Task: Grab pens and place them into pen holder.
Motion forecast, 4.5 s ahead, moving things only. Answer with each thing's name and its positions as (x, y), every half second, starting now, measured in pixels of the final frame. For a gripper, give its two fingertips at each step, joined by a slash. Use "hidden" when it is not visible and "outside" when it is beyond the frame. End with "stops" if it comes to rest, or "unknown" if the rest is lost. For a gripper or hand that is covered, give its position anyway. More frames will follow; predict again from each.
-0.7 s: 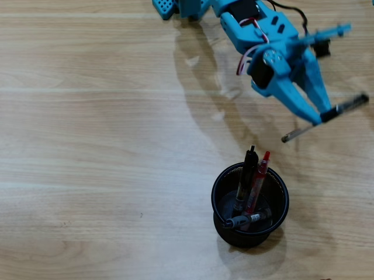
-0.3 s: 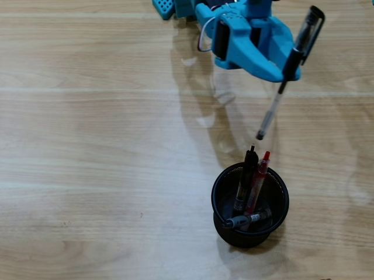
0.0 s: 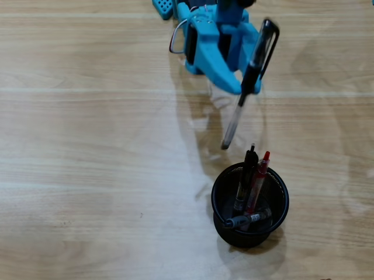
clear pen with black cap: (248, 85) (255, 143) (253, 179) (247, 199) (244, 212) stops
blue robot gripper: (239, 92)/(257, 92) (245, 149)/(261, 145) (248, 167)/(261, 163) (249, 159)/(258, 158) (227, 117)/(234, 119) (199, 91)/(203, 92) (180, 73)/(182, 72) (176, 68)/(177, 66) stops

